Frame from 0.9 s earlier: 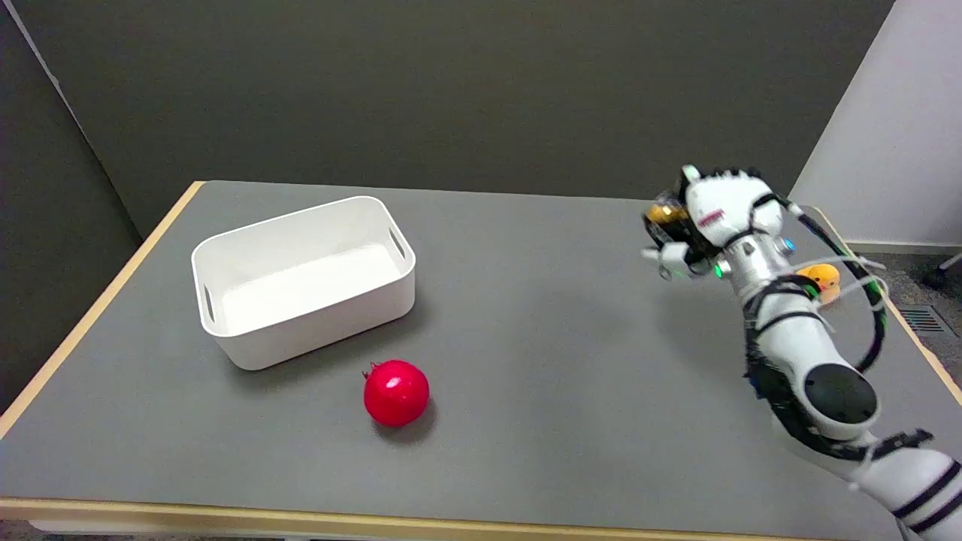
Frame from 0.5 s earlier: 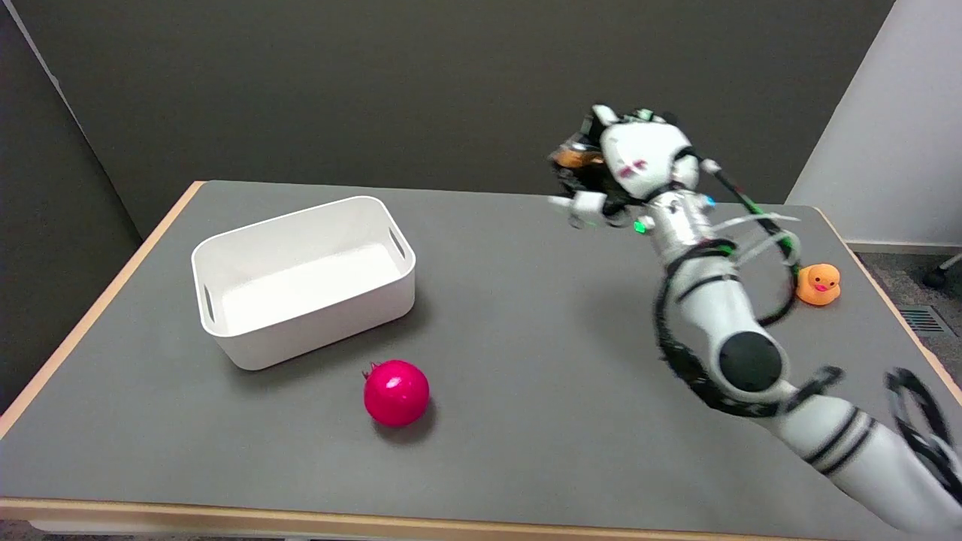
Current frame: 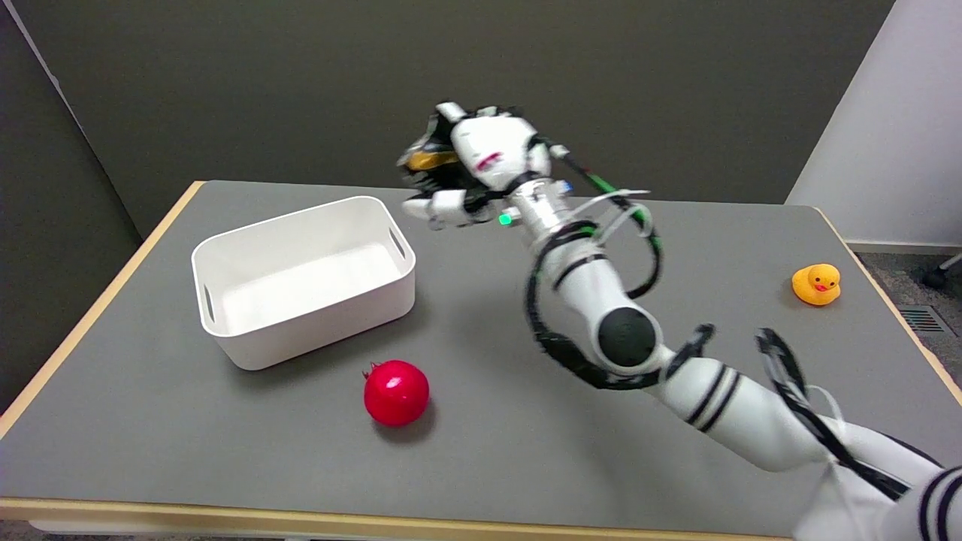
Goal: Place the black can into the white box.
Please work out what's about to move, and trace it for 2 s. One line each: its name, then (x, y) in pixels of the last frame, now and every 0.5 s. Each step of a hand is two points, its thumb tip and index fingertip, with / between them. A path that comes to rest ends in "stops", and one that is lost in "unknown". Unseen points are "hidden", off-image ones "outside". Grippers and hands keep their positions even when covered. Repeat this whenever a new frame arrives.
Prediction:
black can: (436, 171) (325, 216) (326, 225) (324, 247) (320, 274)
white five-fingered robot hand: (407, 206)/(412, 153) (301, 249)/(299, 201) (302, 255)/(306, 208) (298, 237)/(311, 182) (289, 206)/(314, 137)

